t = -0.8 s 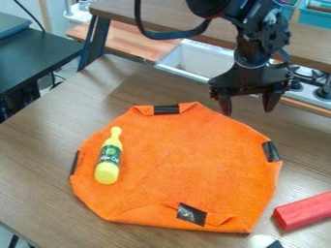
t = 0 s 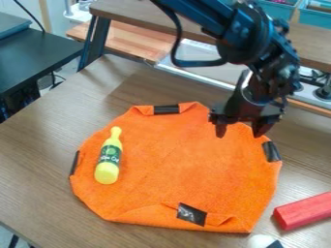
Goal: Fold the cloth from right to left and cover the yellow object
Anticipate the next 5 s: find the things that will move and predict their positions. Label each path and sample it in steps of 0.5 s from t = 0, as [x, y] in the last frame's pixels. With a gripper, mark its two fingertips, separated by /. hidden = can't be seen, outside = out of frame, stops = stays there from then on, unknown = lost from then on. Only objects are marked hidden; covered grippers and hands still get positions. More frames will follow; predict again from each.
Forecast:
orange cloth: [178, 168] [178, 168] [178, 168] [178, 168] [178, 168] [179, 168] [180, 168] [180, 168] [172, 167] [155, 169] [148, 164]
black robot gripper: [220, 137]/[257, 137] [231, 142]/[266, 141] [242, 148]/[275, 146] [246, 151]/[279, 149] [250, 156]/[282, 155] [253, 158]/[277, 157] [255, 156]/[269, 154] [252, 151]/[258, 150] [231, 137]/[241, 134] [178, 138]/[188, 134] [132, 139]/[144, 136]

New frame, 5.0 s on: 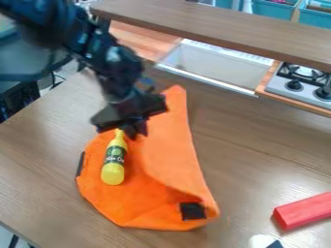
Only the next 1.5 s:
orange cloth: [148, 164] [137, 165] [130, 170] [129, 171]
black robot gripper: [132, 139]/[144, 136] [104, 141]/[116, 137] [88, 142]/[101, 138] [82, 147]/[100, 140]

